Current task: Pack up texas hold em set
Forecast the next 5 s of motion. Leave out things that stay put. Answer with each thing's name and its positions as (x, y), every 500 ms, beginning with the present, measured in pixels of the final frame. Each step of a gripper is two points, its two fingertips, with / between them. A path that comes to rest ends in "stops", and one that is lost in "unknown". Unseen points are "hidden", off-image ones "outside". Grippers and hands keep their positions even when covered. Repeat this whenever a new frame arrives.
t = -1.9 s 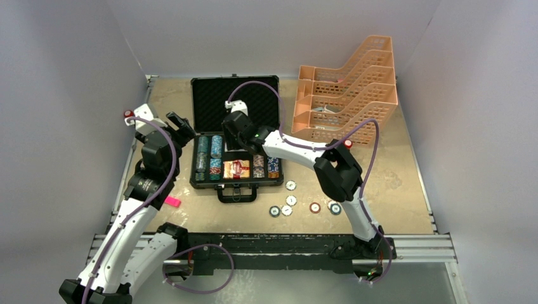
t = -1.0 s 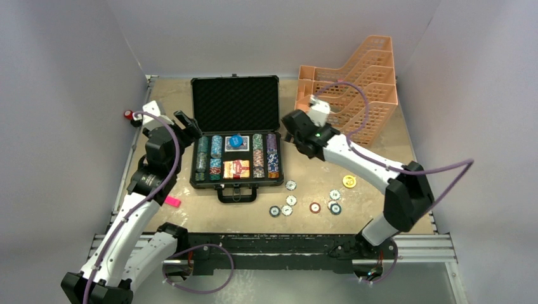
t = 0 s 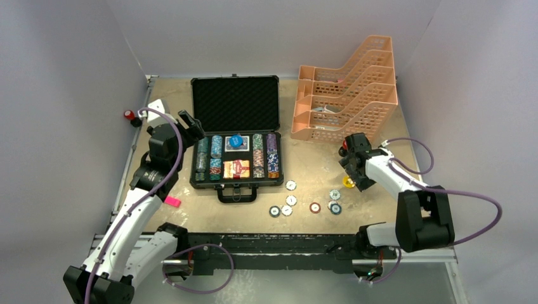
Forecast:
yellow blind button: (349, 181) (348, 181) (333, 176) (281, 162) (246, 172) (243, 172) hidden (237, 165) stops
robot's left gripper: (179, 129)/(198, 121) (177, 129)/(196, 121) (177, 129)/(196, 120) (175, 129)/(194, 120) (171, 129)/(189, 119) (170, 129)/(189, 119) (170, 129)/(189, 119) (191, 123)/(209, 117) stops
robot's right gripper: (347, 168)/(359, 185) (345, 173)/(353, 182) (329, 171)/(338, 177) (269, 156)/(281, 160) (241, 165)/(252, 164) (232, 162)/(244, 160) (227, 163)/(246, 159) (257, 155)/(278, 157) (290, 180)/(309, 183) (286, 185)/(301, 184) (287, 180)/(301, 179)

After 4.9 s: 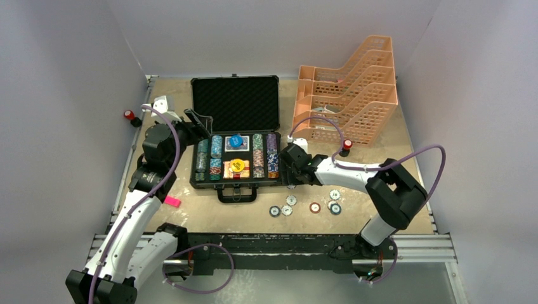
white and blue poker chip: (291, 185) (297, 185) (300, 185) (302, 185) (302, 181) (299, 173) (288, 170) (283, 168) hidden hidden hidden
robot's left gripper: (192, 121)/(210, 117) (192, 121)/(210, 117) (192, 121)/(210, 117) (192, 121)/(210, 117) (204, 127)/(221, 123) (245, 154)/(259, 154) (273, 164)/(284, 165) (280, 165)/(283, 165) (279, 159)/(280, 160) (274, 140)/(274, 141) (277, 151)/(277, 152)
robot's right gripper: (286, 181)/(301, 179) (294, 181)/(304, 181) (292, 180)/(307, 181) (296, 181)/(305, 181) (300, 175)/(308, 177) (297, 165)/(304, 167) (285, 161)/(292, 163) (281, 162)/(287, 165) (289, 152)/(300, 159) (304, 152)/(315, 160) (305, 158)/(316, 166)

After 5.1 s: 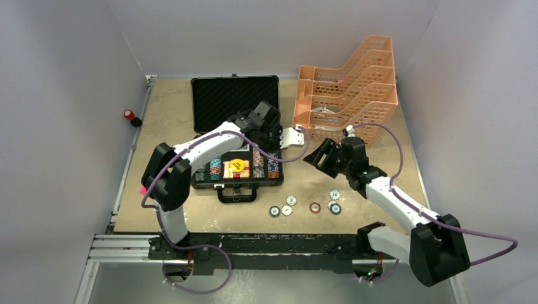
robot's left gripper: (277, 151)/(277, 152) (277, 148)/(277, 149) (276, 152)/(276, 153) (278, 142)/(279, 148) (276, 151)/(276, 153) (278, 151)/(278, 152) (285, 132)/(287, 138) (251, 121)/(261, 127) (213, 112)/(237, 115) (208, 116)/(233, 117) (208, 116)/(232, 117)
robot's right gripper: (305, 158)/(316, 166) (305, 158)/(317, 165) (305, 159)/(316, 166) (306, 161)/(317, 167) (307, 163)/(319, 170) (309, 163)/(321, 170) (311, 161)/(325, 167) (294, 174)/(312, 176) (269, 207)/(286, 201) (268, 213)/(282, 206) (268, 209)/(277, 205)

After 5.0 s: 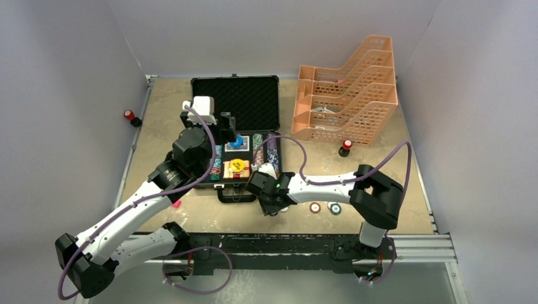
dark green poker chip: (273, 211) (273, 209) hidden (289, 164) (284, 163) (282, 162) hidden hidden hidden hidden hidden
robot's left gripper: (208, 116)/(233, 117) (208, 119)/(232, 118) (227, 152)/(246, 151) (267, 169)/(278, 172) (278, 164)/(284, 166) (281, 160)/(282, 161) (243, 151)/(244, 150) (196, 170)/(197, 169) (198, 181)/(199, 180) (199, 180)/(200, 178) (197, 177)/(197, 176)
robot's right gripper: (268, 209)/(277, 205) (269, 205)/(278, 202) (281, 181)/(290, 181) (286, 158)/(294, 161) (282, 158)/(288, 161) (279, 156)/(287, 160) (284, 150)/(300, 156) (285, 150)/(302, 156) stops

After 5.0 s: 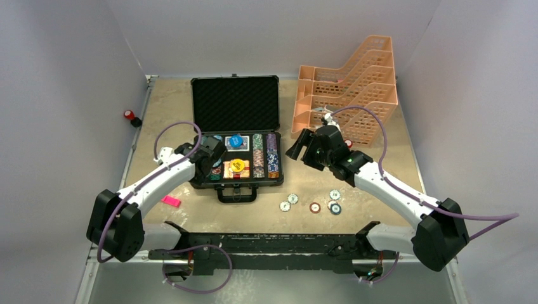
white poker chip: (293, 198) (293, 198) (293, 198) (293, 198) (293, 198) (293, 198) (293, 199) (290, 202) (286, 205) stops
robot's left gripper: (196, 177)/(197, 176) (203, 180)/(208, 168) (199, 164)/(210, 147) (213, 135)/(229, 127) (214, 135)/(231, 129) (213, 137)/(231, 130) (211, 138)/(229, 132) stops
robot's right gripper: (288, 152)/(304, 159) (288, 153)/(304, 160) (292, 156)/(310, 163) (298, 179)/(318, 184) (288, 195)/(304, 196) (288, 196)/(302, 196) (289, 199)/(299, 199) (287, 199)/(297, 198) (280, 205)/(290, 204) stops

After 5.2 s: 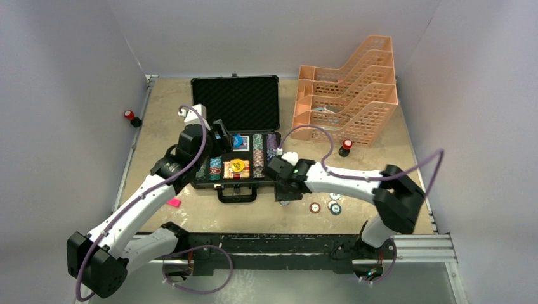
white poker chip: (285, 200) (285, 176) (283, 160) (281, 157) hidden hidden hidden hidden hidden hidden hidden
white poker chip: (285, 201) (285, 176) (283, 160) (281, 157) hidden hidden hidden hidden hidden hidden hidden
robot's left gripper: (214, 142)/(233, 138) (242, 154)/(254, 153) (267, 162)/(277, 163) (273, 155)/(281, 155) (278, 153)/(279, 153) (272, 160)/(272, 161) (258, 181)/(258, 183) (259, 173)/(260, 174) (256, 169)/(257, 175) (258, 166)/(259, 171) (246, 139)/(254, 145)
robot's right gripper: (280, 198)/(290, 198) (282, 167)/(291, 170) (281, 152)/(288, 156) (278, 151)/(285, 155) (276, 148)/(287, 156) (297, 136)/(312, 147) (301, 145)/(315, 157) (301, 147)/(315, 158) (301, 147)/(315, 159) (303, 150)/(317, 160) (321, 167)/(337, 175)

